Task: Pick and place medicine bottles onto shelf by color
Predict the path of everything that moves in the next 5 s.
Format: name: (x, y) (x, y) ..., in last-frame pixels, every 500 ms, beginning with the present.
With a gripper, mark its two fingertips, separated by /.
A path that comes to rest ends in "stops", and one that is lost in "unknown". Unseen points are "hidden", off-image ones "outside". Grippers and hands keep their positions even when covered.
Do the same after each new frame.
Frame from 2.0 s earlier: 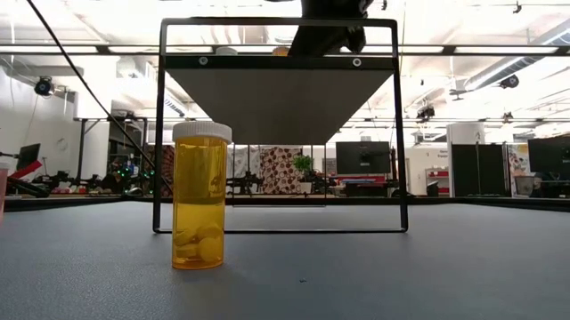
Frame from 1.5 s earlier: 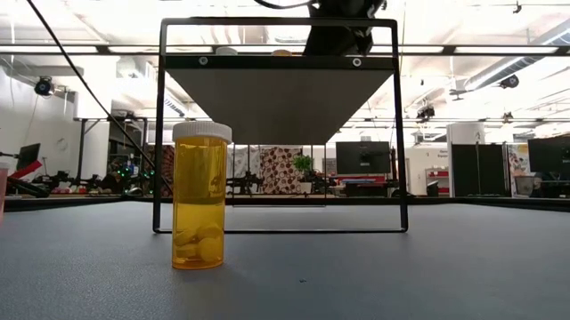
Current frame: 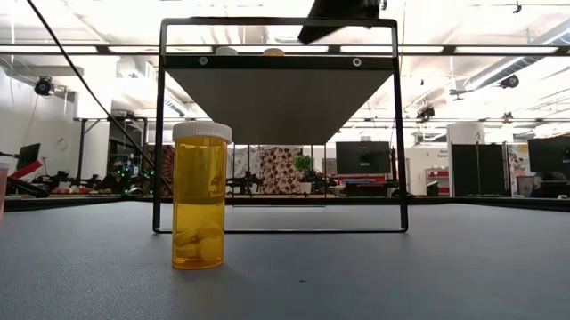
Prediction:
pink pill bottle: (1, 192) (1, 192) (1, 192) (1, 192) (1, 192) (1, 192) (1, 192) (3, 151) (5, 99) (9, 63) hidden
robot's left gripper: outside outside outside outside (38, 117)/(38, 106) (8, 146)/(9, 144) outside outside outside (11, 42)/outside outside
robot's right gripper: (293, 47)/(293, 47) outside outside outside outside outside outside outside outside outside outside

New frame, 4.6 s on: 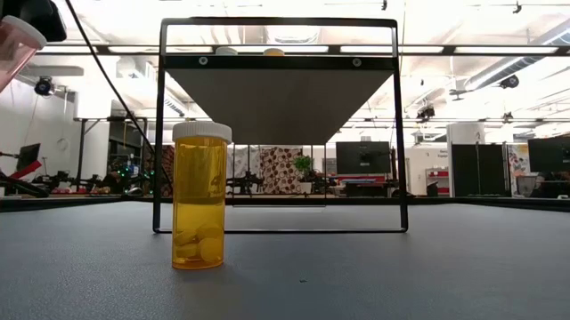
pink pill bottle: (10, 56) hidden hidden (224, 8) (234, 25) (248, 47) (253, 55) stops
robot's left gripper: (11, 42)/outside outside outside outside (228, 11)/(225, 6) (228, 17)/(226, 13) (246, 33)/(245, 23) (244, 46)/(242, 37) (244, 47)/(242, 38) (246, 33)/(243, 23) (239, 10)/outside
robot's right gripper: outside outside (331, 5)/(331, 5) (336, 17)/(336, 17) (335, 17)/(335, 17) (335, 16)/(335, 17) (335, 16)/(335, 16) (335, 16)/(335, 16) (335, 16)/(335, 16) (331, 9)/(331, 9) outside

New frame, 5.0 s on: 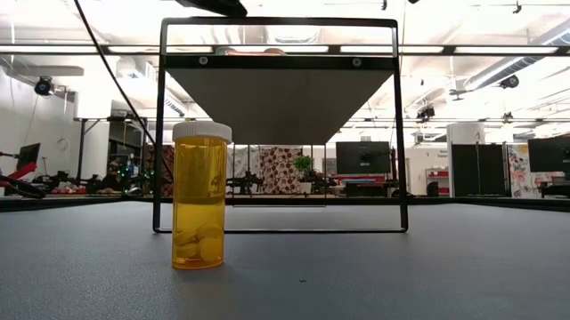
robot's left gripper: (239, 10)/outside (256, 26)/(254, 16) (253, 51)/(251, 45) (251, 53)/(247, 47) (249, 52)/(246, 49) (249, 51)/(247, 49) (250, 52)/(248, 47) (251, 54)/(248, 48) (242, 59)/(235, 50) (240, 58)/(237, 54) (252, 11)/(250, 6)

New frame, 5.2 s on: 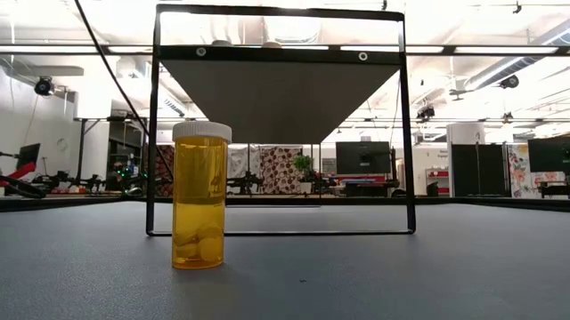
pink pill bottle: hidden hidden hidden hidden hidden hidden hidden (303, 29) (304, 33) (300, 33) (280, 31)
robot's right gripper: outside outside outside outside outside outside (301, 23)/(305, 33) (294, 25)/(302, 40) (330, 9)/(333, 21) (316, 50)/(316, 50) (288, 50)/(288, 50)

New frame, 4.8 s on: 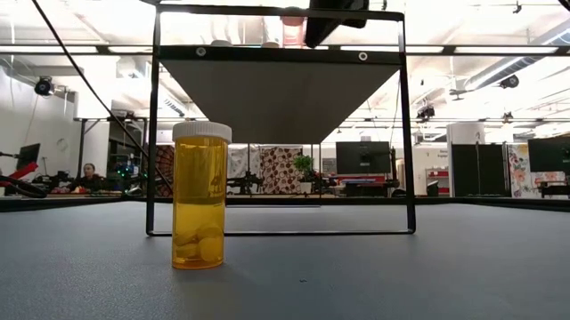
pink pill bottle: (293, 32) (254, 30) (235, 29) (232, 29) (216, 27) stops
robot's left gripper: outside outside outside outside outside outside (190, 10)/(177, 4) (187, 17)/(174, 10) outside outside outside
robot's right gripper: (303, 49)/(303, 49) (264, 52)/(264, 52) (245, 44)/(245, 44) (242, 59)/(242, 59) (231, 50)/(231, 50) (252, 46)/(252, 46) (273, 39)/(273, 39) (307, 3)/(307, 3) outside outside outside

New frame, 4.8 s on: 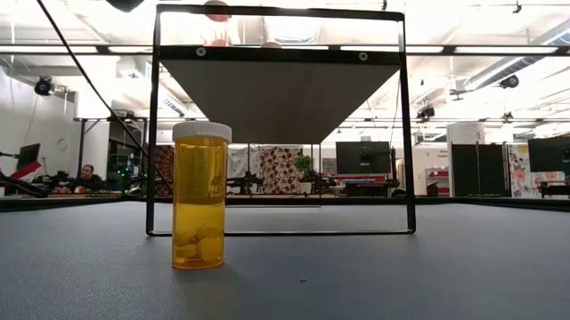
amber pill bottle with white cap: (199, 196) (199, 196) (199, 196) hidden hidden hidden hidden hidden hidden hidden (311, 16)
robot's right gripper: outside outside/(284, 38) (201, 65)/(252, 90) (194, 96)/(244, 114) (191, 151)/(238, 157) (196, 158)/(219, 161) (198, 109)/(218, 116) outside outside outside (297, 19)/(296, 27)

